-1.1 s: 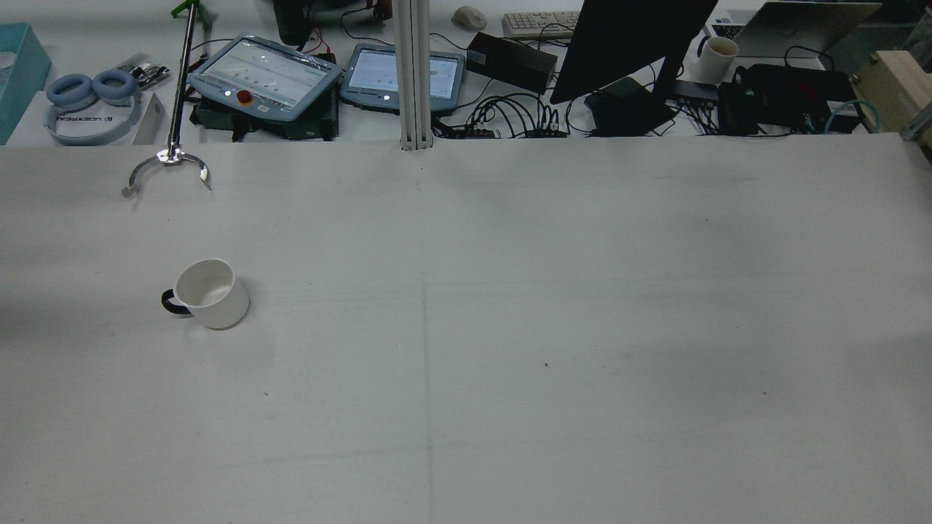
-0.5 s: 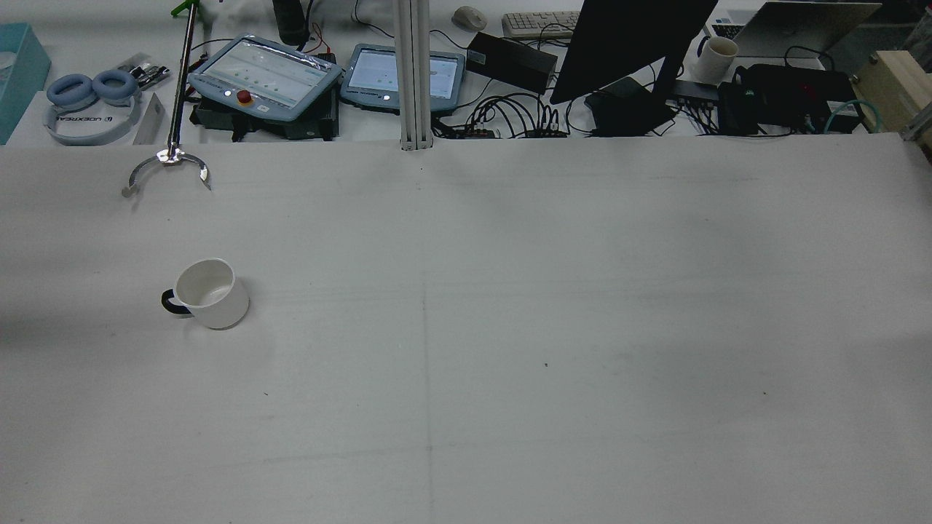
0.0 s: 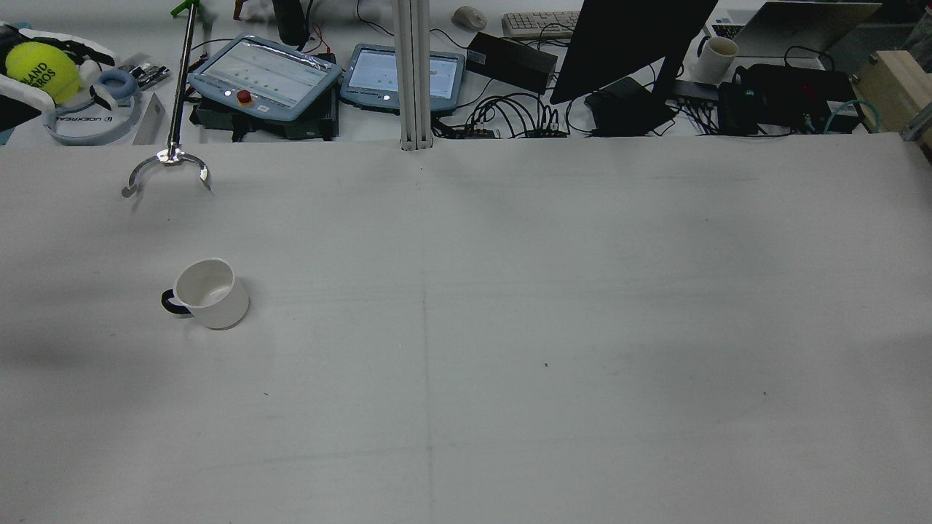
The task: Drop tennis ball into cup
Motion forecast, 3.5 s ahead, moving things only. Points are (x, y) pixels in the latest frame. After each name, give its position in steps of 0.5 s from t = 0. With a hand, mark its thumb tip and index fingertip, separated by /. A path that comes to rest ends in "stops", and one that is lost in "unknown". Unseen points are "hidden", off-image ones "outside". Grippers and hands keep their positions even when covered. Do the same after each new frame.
yellow tennis ball: (42, 73) (136, 165) (143, 197) (143, 223) (163, 245) (211, 293) stops
robot hand: (54, 106)/(115, 61) (150, 192)/(202, 157) (160, 220)/(211, 189) (161, 244)/(216, 195) (158, 245)/(215, 171) (162, 241)/(213, 168) (152, 197)/(193, 123) outside

